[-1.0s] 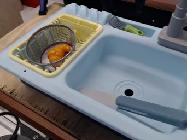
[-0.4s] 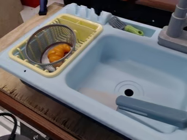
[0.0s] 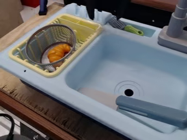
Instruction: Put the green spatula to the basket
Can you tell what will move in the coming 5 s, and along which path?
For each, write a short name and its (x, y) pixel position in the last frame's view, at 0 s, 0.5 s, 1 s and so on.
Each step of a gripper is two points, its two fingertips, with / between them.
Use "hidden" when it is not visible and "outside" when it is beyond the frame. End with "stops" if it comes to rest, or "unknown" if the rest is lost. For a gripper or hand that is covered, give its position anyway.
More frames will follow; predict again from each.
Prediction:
green-handled spatula: (125, 27) (125, 27) (125, 27) (125, 27) (125, 27) (125, 27) (125, 27) (125, 27) (126, 26) (127, 25) (123, 20)
black robot gripper: (92, 19)/(118, 19) (97, 20)/(120, 18) (103, 21)/(122, 17) (107, 24)/(124, 17) (111, 27)/(125, 19) (113, 30)/(126, 20) (113, 28)/(125, 19) (112, 27)/(122, 20) (113, 26)/(121, 19) (112, 23)/(120, 17) (108, 18)/(117, 11)

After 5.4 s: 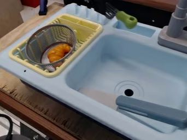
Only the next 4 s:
green-handled spatula: (120, 15) (81, 19) (56, 31) (56, 41) (56, 49) stops
orange toy croissant: (58, 53) (58, 53) (58, 53) (58, 53) (54, 52) stops
black robot gripper: (104, 14)/(115, 7) (68, 16)/(83, 10) (44, 25)/(61, 20) (43, 33)/(64, 27) (42, 33)/(69, 26) (46, 23)/(74, 16) (68, 8)/(95, 4) (74, 20)/(100, 23) (81, 32)/(106, 41)

